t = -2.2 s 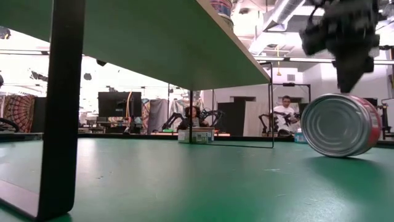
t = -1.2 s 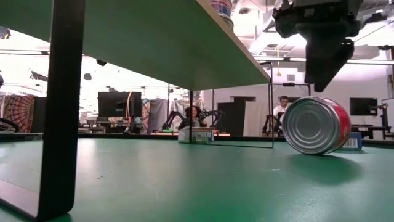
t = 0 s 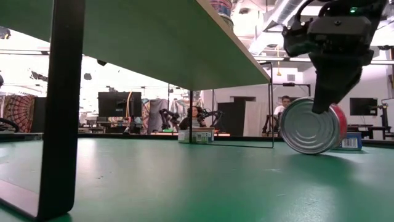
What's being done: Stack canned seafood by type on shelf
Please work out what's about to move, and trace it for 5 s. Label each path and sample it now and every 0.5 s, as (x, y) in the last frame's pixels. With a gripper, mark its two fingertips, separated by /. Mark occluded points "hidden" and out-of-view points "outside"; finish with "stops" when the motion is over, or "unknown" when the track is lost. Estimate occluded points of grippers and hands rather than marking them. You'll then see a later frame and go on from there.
red-labelled can: (313, 125) (312, 109) hidden hidden hidden hidden (215, 3) (217, 7) stops
robot's left gripper: (147, 56)/(152, 36) (147, 55)/(153, 35) (151, 47)/(157, 22) outside outside (178, 3)/outside outside outside outside outside outside
robot's right gripper: (318, 113)/(322, 116) (322, 97)/(321, 98) (307, 8)/(294, 13) outside (234, 5)/outside (234, 7)/outside (236, 4)/outside outside (323, 84)/(320, 82) (316, 108)/(316, 109) (328, 120)/(329, 121)

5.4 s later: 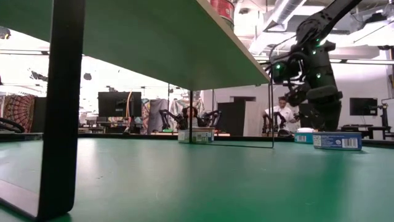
dark blue can: (337, 141) (328, 130) (328, 128) (331, 129) (333, 129) (334, 129) (331, 115) hidden hidden hidden hidden
robot's left gripper: outside outside outside outside outside outside outside (161, 12)/outside outside stops
robot's right gripper: (335, 133)/(335, 133) (331, 137)/(332, 138) (337, 139)/(338, 139) (320, 103)/(323, 104) (313, 103)/(320, 104) (337, 124)/(342, 122) (333, 109)/(334, 108) (321, 21)/(314, 27) outside outside outside

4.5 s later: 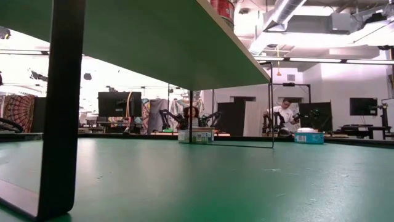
robot's left gripper: (168, 2)/outside outside outside outside (165, 39)/(172, 17) (161, 65)/(168, 46) (162, 96)/(173, 82) (181, 118)/(194, 107) (177, 120)/(191, 112) (171, 133)/(182, 127) (160, 140)/(168, 137)
robot's right gripper: outside outside outside outside (291, 1)/(295, 5) (277, 74)/(285, 78) (249, 84)/(256, 90) (250, 85)/(256, 91) (250, 79)/(256, 86) stops

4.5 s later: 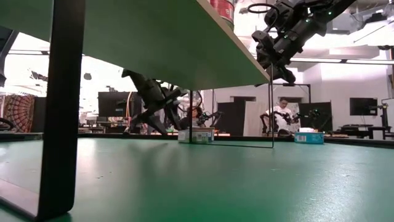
green and white can: (195, 136) (195, 136) (195, 136) (178, 130) (165, 126) (163, 127) (153, 127) (128, 126) (125, 125) (129, 122) (134, 102)
robot's left gripper: (171, 133)/(182, 127) (160, 140)/(168, 137) (176, 121)/(182, 117) (159, 140)/(166, 138) (140, 113)/(145, 111) (158, 97)/(170, 92) (153, 121)/(168, 117) (135, 103)/(149, 101) (124, 91)/(143, 88) (119, 119)/(140, 122) (132, 121)/(141, 122)
robot's right gripper: (249, 78)/(255, 85) (248, 77)/(254, 84) (248, 77)/(254, 84) (247, 75)/(252, 83) (246, 75)/(252, 82) (245, 73)/(250, 81) (242, 70)/(248, 78) stops

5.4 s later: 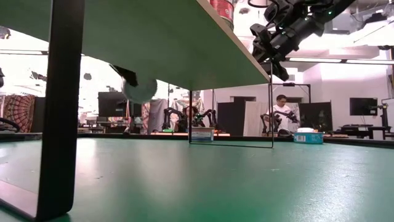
robot's left gripper: (139, 85)/(142, 85) (118, 30)/(111, 28) outside outside outside outside (143, 47)/(148, 32) (152, 79)/(160, 68) (150, 88)/(159, 77) stops
robot's right gripper: (243, 71)/(248, 78) (243, 71)/(249, 80) (241, 70)/(248, 79) (242, 69)/(248, 78) (240, 64)/(246, 74) (240, 63)/(246, 73) (240, 64)/(246, 73) (242, 77)/(249, 85) (223, 104)/(228, 110) (212, 114)/(216, 118) (210, 115)/(212, 118)

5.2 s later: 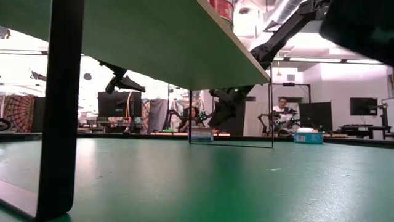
light blue can with gold lid: (201, 134) (232, 129) (236, 129) (240, 129) (239, 129) (241, 129) (278, 129) (284, 129) (290, 129) stops
robot's left gripper: (150, 88)/(159, 77) (150, 87)/(159, 76) (155, 85)/(162, 72) (156, 82)/(163, 69) (157, 81)/(164, 68) (160, 69)/(165, 56) (158, 70)/(164, 58) (159, 68)/(164, 56) stops
robot's right gripper: (211, 123)/(213, 125) (245, 137)/(247, 138) (254, 96)/(255, 97) (239, 104)/(250, 107) (224, 107)/(233, 109) (234, 122)/(239, 123) (253, 122)/(259, 126) (256, 97)/(255, 101) (284, 105)/(272, 107) (296, 104)/(279, 108) (305, 118)/(287, 122)

